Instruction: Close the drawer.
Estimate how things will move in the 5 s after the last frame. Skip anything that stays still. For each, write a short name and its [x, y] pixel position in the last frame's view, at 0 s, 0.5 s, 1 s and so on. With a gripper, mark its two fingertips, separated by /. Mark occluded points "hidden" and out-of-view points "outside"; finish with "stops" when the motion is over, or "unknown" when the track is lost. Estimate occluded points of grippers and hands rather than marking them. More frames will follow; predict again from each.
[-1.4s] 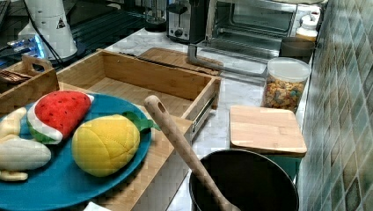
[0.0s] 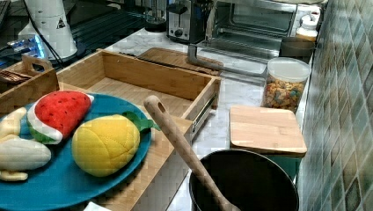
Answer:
wooden drawer: [140, 89] [140, 89] [140, 89] [140, 89] [140, 89] [132, 95] hidden hidden hidden hidden hidden
black robot gripper: [208, 40]/[210, 38] [198, 51]/[201, 49] [191, 59]/[194, 58] [188, 65]/[192, 64] [189, 72]/[192, 70] [181, 77]/[184, 75] [170, 85]/[174, 83] [159, 94]/[163, 92] [148, 104]/[153, 101] [144, 107]/[149, 105] [144, 107]/[149, 105]

